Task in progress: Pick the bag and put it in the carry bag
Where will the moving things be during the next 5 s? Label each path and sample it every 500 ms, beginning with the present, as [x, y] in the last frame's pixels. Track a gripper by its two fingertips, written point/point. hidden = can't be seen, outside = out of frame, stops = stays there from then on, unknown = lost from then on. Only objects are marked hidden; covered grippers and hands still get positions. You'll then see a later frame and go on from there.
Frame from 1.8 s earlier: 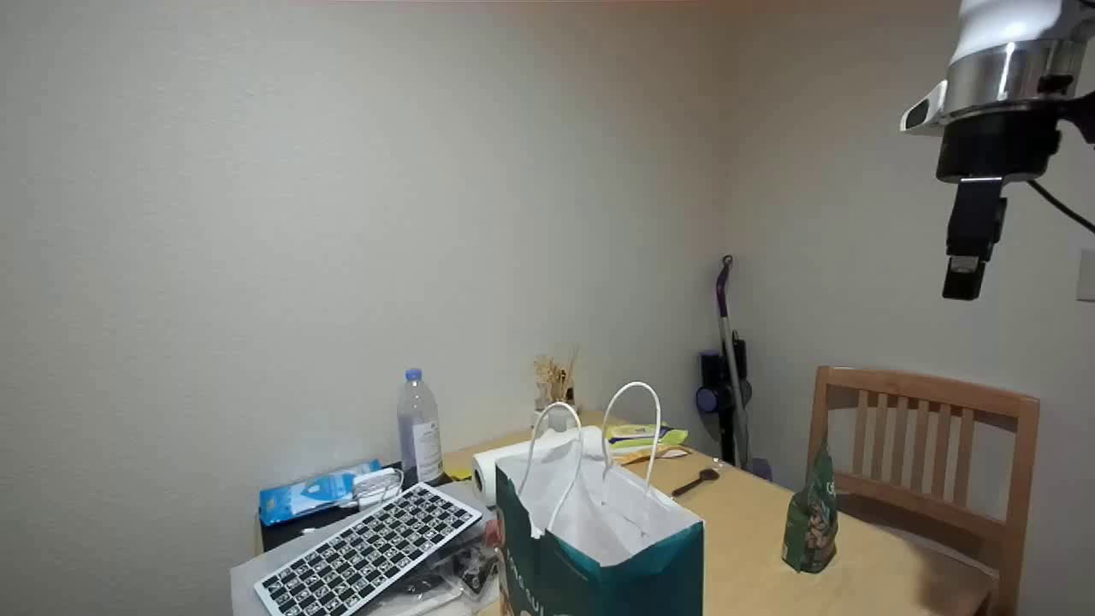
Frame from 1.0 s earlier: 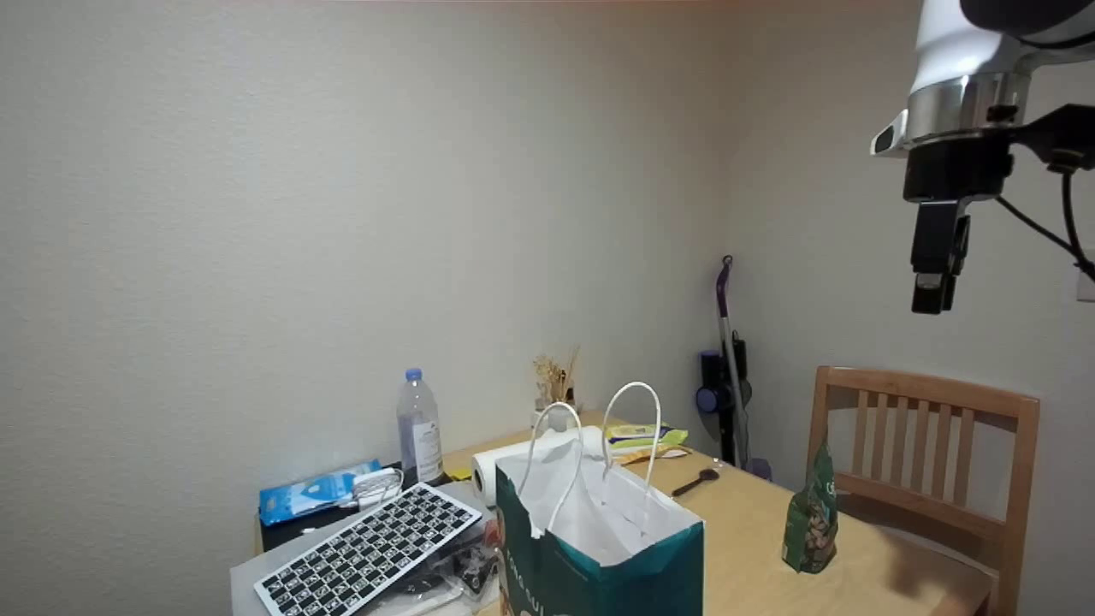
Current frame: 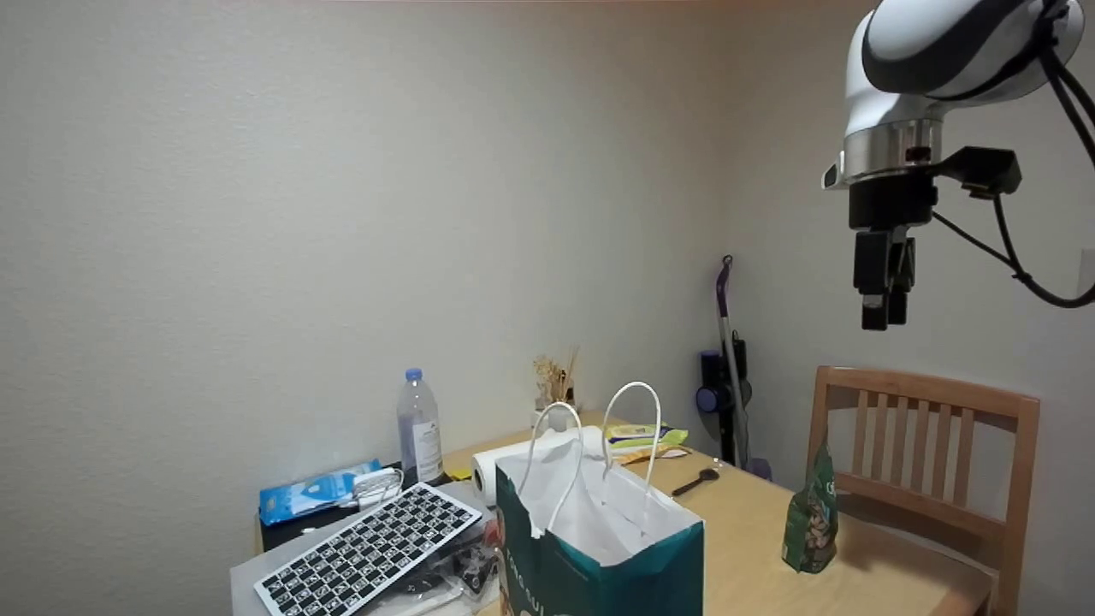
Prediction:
gripper: [896, 324]/[877, 330] [868, 386]/[838, 391] [883, 422]/[840, 429] [867, 420]/[819, 425] [832, 427]/[779, 429] [834, 430]/[780, 432] [831, 437]/[778, 441] [829, 456]/[772, 461] [830, 459]/[772, 464] [822, 487]/[777, 487] [802, 486]/[786, 486]

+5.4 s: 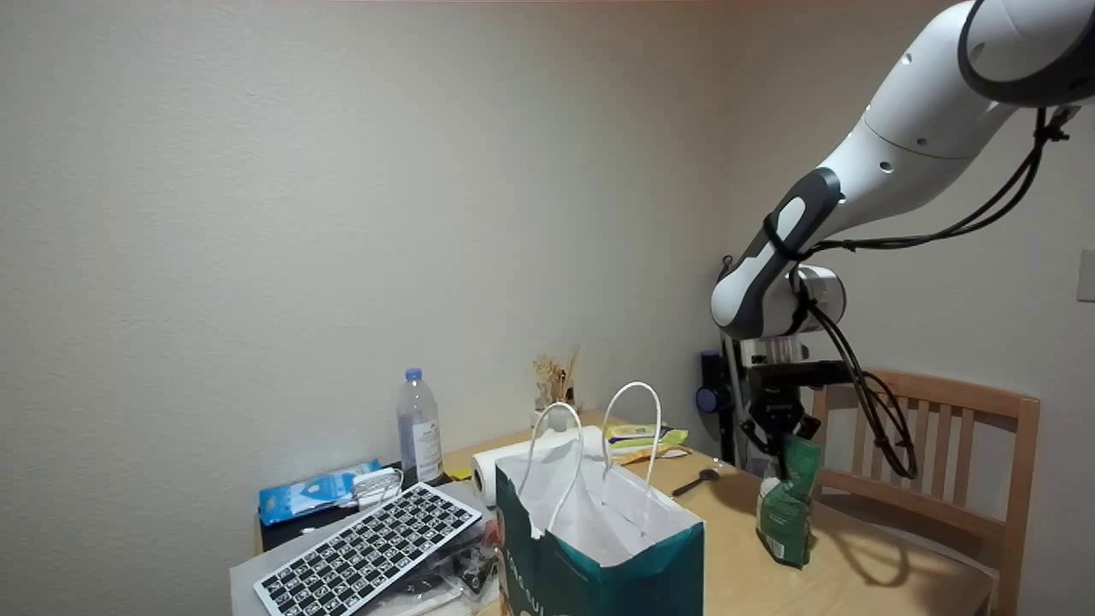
green snack pouch: [787, 503] [764, 458] [744, 419] [740, 411] [717, 382] [707, 355] [685, 330] [639, 300] [604, 299] [579, 327] [565, 364]
gripper: [785, 477]/[784, 477] [765, 445]/[764, 445] [736, 394]/[736, 395] [737, 394]/[737, 395] [707, 363]/[707, 364] [697, 329]/[697, 330] [682, 321]/[682, 322] [632, 276]/[631, 276] [589, 280]/[589, 281] [573, 291]/[573, 291] [554, 353]/[554, 354]

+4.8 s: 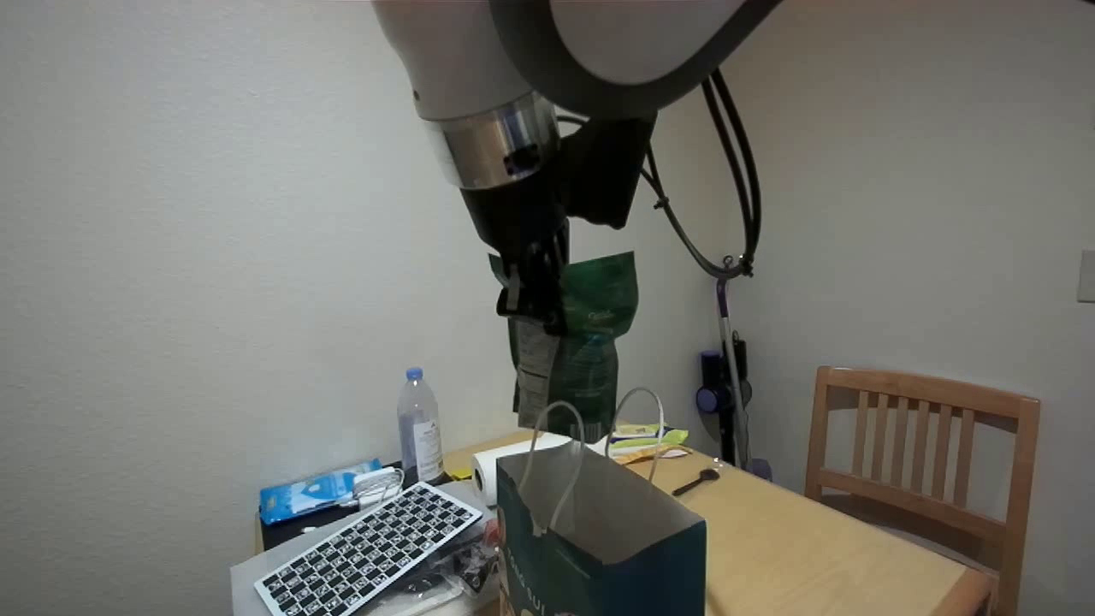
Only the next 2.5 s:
green snack pouch: [565, 344] [565, 392] [564, 408] [556, 495] hidden hidden
gripper: [559, 326]/[558, 327] [558, 373]/[557, 374] [557, 373]/[556, 374] [560, 363]/[552, 379] [560, 336]/[538, 381] [559, 314]/[530, 373]

